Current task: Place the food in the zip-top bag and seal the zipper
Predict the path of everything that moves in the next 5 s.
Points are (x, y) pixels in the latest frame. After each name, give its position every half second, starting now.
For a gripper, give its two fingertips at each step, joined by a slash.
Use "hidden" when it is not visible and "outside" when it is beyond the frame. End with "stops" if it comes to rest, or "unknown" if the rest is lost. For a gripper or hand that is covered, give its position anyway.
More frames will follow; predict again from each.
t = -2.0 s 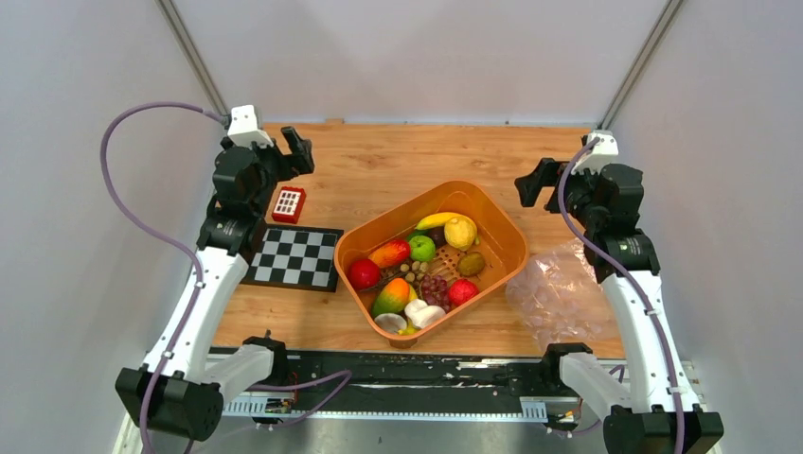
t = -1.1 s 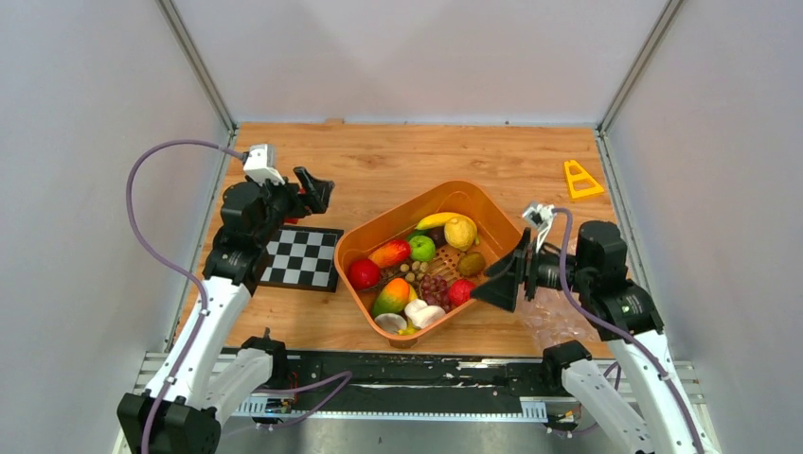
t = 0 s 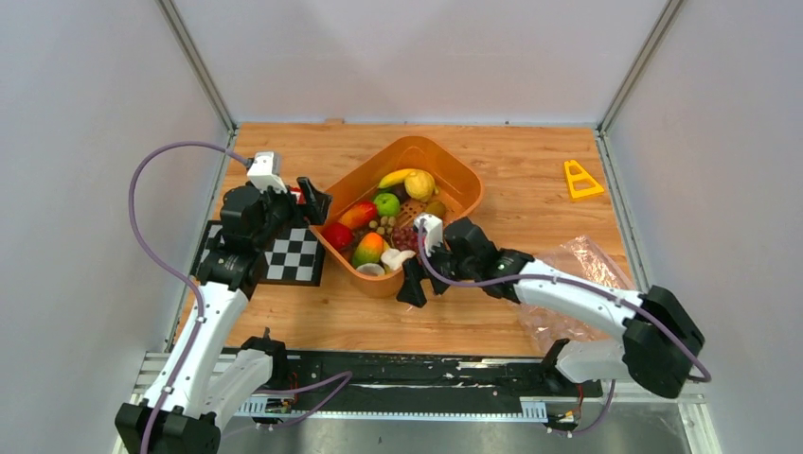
orange plastic basket: (395, 213) (385, 195) stops
clear zip-top bag: (576, 293) (576, 293) (576, 293) (576, 293) (576, 293) (576, 293) (576, 293) (576, 293) (576, 293) (566, 295) (531, 280)
round yellow fruit: (419, 184) (408, 167) (408, 167) (408, 167) hidden hidden hidden (408, 167) stops
green apple: (386, 204) (377, 188) (376, 188) hidden hidden hidden hidden (376, 188) stops
robot's left gripper: (296, 196)/(329, 195) (292, 195)/(326, 195) (350, 180)/(381, 194) (419, 206)/(443, 231) (416, 203)/(441, 229) (411, 202)/(437, 228) (420, 206)/(444, 233) (479, 253)/(500, 275) (512, 266)/(530, 282) (519, 288)/(519, 288) (475, 274)/(475, 274)
robot's right gripper: (397, 298)/(419, 277) (388, 273)/(410, 248) (512, 223)/(549, 234) (573, 235)/(601, 263) (568, 229)/(595, 253) (518, 225)/(548, 237) (526, 228)/(560, 241) (573, 245)/(603, 274) (580, 244)/(608, 275) (576, 244)/(604, 274) (565, 239)/(594, 267)

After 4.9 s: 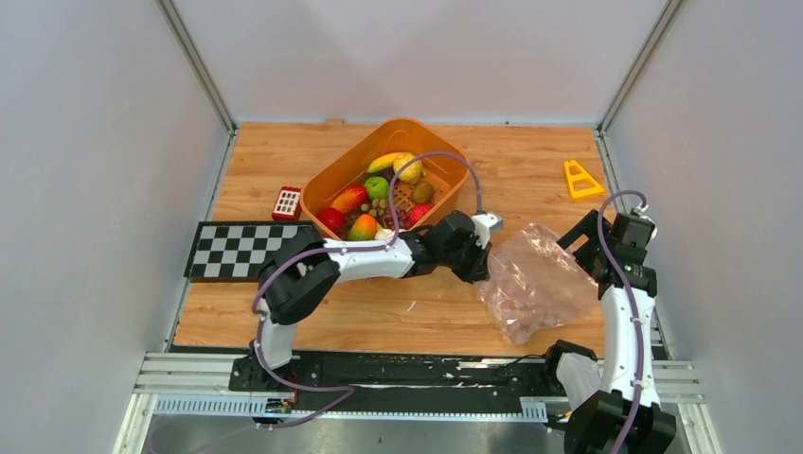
clear zip-top bag: (534, 281) (518, 276) (508, 273) (502, 271) (508, 262) (536, 228) (534, 209) (520, 213) (508, 221) stops
robot's left gripper: (488, 277)/(488, 277) (461, 278)/(463, 279) (448, 273)/(464, 286) (445, 265)/(462, 282) (453, 244)/(471, 265) (428, 203)/(454, 227) (417, 182)/(443, 206) (443, 179)/(460, 210) (463, 198)/(465, 204) (448, 202)/(453, 214) (450, 206)/(455, 218)
robot's right gripper: (562, 239)/(590, 266) (565, 246)/(590, 273) (550, 259)/(569, 282) (549, 270)/(550, 271) (560, 239)/(560, 239) (559, 182)/(560, 182) (548, 153)/(549, 152) (527, 176)/(527, 175) (521, 183)/(521, 182) (518, 175)/(518, 175) (514, 176)/(515, 175)

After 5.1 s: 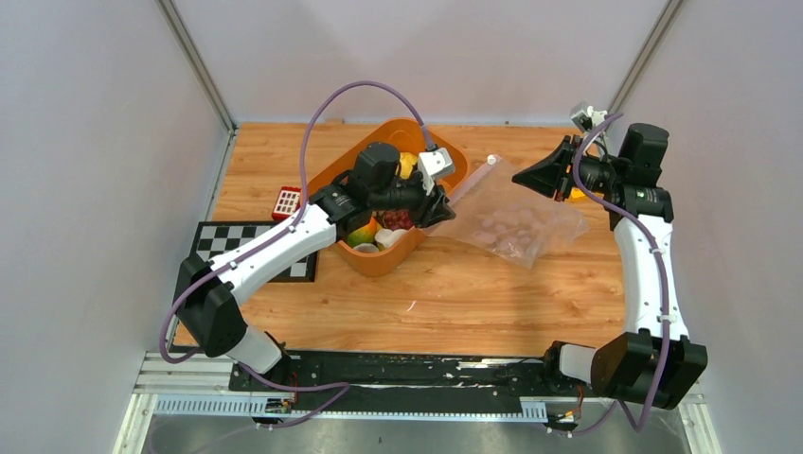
clear zip-top bag: (507, 214) (505, 211) (487, 198) (470, 197) (473, 201) (475, 204) (478, 207) (473, 205) (472, 202) stops
robot's left gripper: (450, 204)/(456, 216) (453, 215)/(453, 215) (460, 212)/(460, 212) (463, 214)/(463, 214) (461, 214)/(461, 214) (452, 211)/(466, 219) (436, 205)/(458, 217) (450, 213)/(451, 214) (455, 210)/(455, 210) stops
robot's right gripper: (513, 176)/(513, 176) (513, 173)/(514, 172) (532, 155)/(550, 158) (470, 179)/(487, 177) (456, 186)/(462, 185) (461, 188)/(462, 188) (460, 194)/(461, 194) (462, 203)/(462, 203) (462, 211)/(473, 209) stops

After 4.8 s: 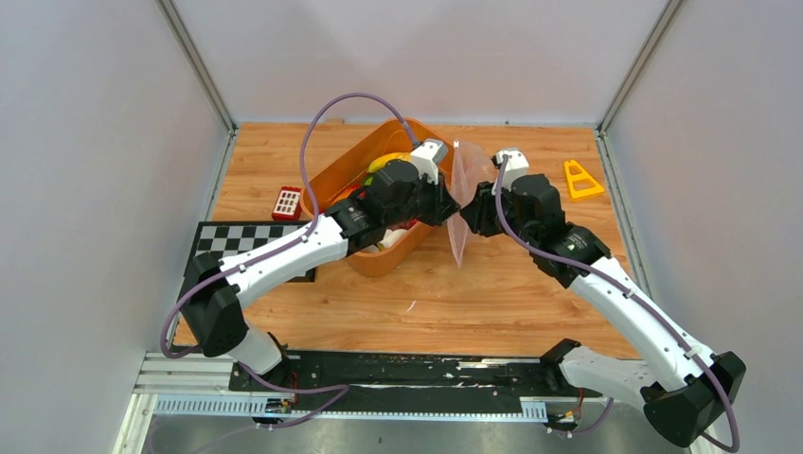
clear zip-top bag: (473, 198) (474, 198) (516, 218) (515, 224) (511, 227) (510, 225) (507, 223) (504, 223) (503, 223) (501, 221) (496, 218)
round yellow fruit: (408, 167) hidden hidden (408, 167) (408, 167) (408, 167) (408, 167) (407, 168) (404, 170) (405, 178) (420, 184)
robot's left gripper: (460, 207)/(460, 207) (451, 202)/(451, 202) (463, 195)/(463, 195) (451, 212)/(451, 212) (454, 208)/(471, 216) (439, 191)/(464, 203) (382, 161)/(413, 165) (390, 163)/(419, 162) (396, 167)/(412, 166) (386, 156)/(404, 155) (408, 182)/(423, 185)
robot's right gripper: (463, 211)/(469, 210) (484, 207)/(485, 207) (527, 215)/(528, 215) (504, 230)/(505, 230) (502, 222)/(503, 222) (498, 216)/(499, 216) (492, 219)/(493, 218) (489, 220)/(490, 220) (488, 220)/(489, 220) (486, 219)/(487, 219) (482, 215)/(483, 215)

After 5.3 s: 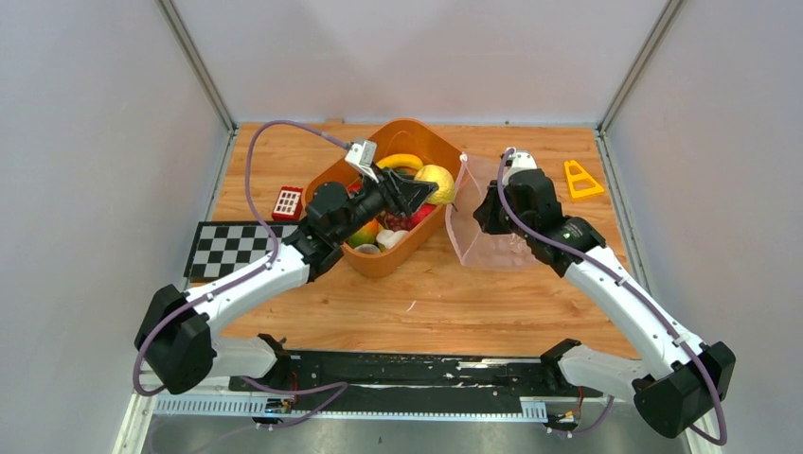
round yellow fruit: (434, 184) (452, 195) (474, 213) (498, 235) (509, 245) stops
robot's left gripper: (422, 179)/(436, 184) (439, 189)/(455, 196) (454, 188)/(477, 202) (444, 186)/(473, 206) (392, 165)/(424, 178) (385, 158)/(414, 173) (358, 170)/(388, 176) (362, 170)/(389, 172) (373, 171)/(393, 171) (375, 178)/(397, 180) (364, 191)/(389, 197)
robot's right gripper: (477, 214)/(477, 214) (475, 213)/(475, 213) (487, 206)/(488, 206) (497, 206)/(498, 206) (495, 209)/(496, 209) (486, 214)/(487, 214) stops

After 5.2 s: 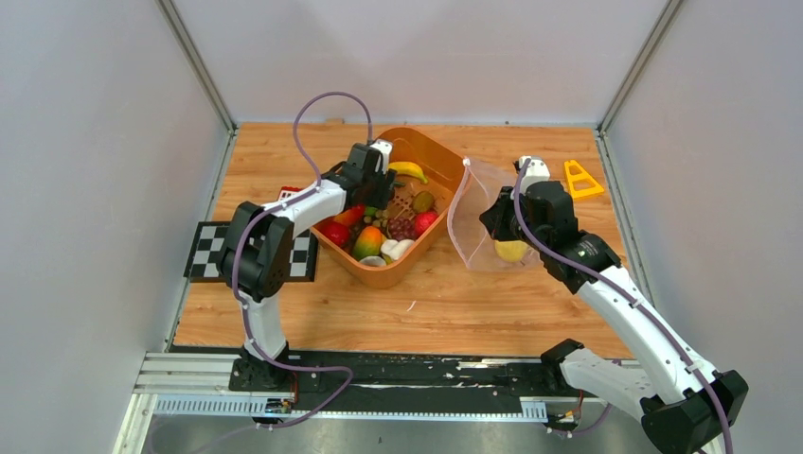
green apple: (375, 204) (380, 201) (395, 193) (433, 208) (461, 218) (481, 233) (500, 246) stops
robot's left gripper: (365, 194)/(386, 201) (377, 189)/(397, 196) (389, 180)/(409, 185) (437, 191)/(451, 204) (456, 207)/(472, 221) (452, 198)/(478, 216) (441, 195)/(468, 216) (378, 202)/(411, 217) (372, 213)/(401, 228) (379, 215)/(406, 228) (390, 221)/(400, 227)

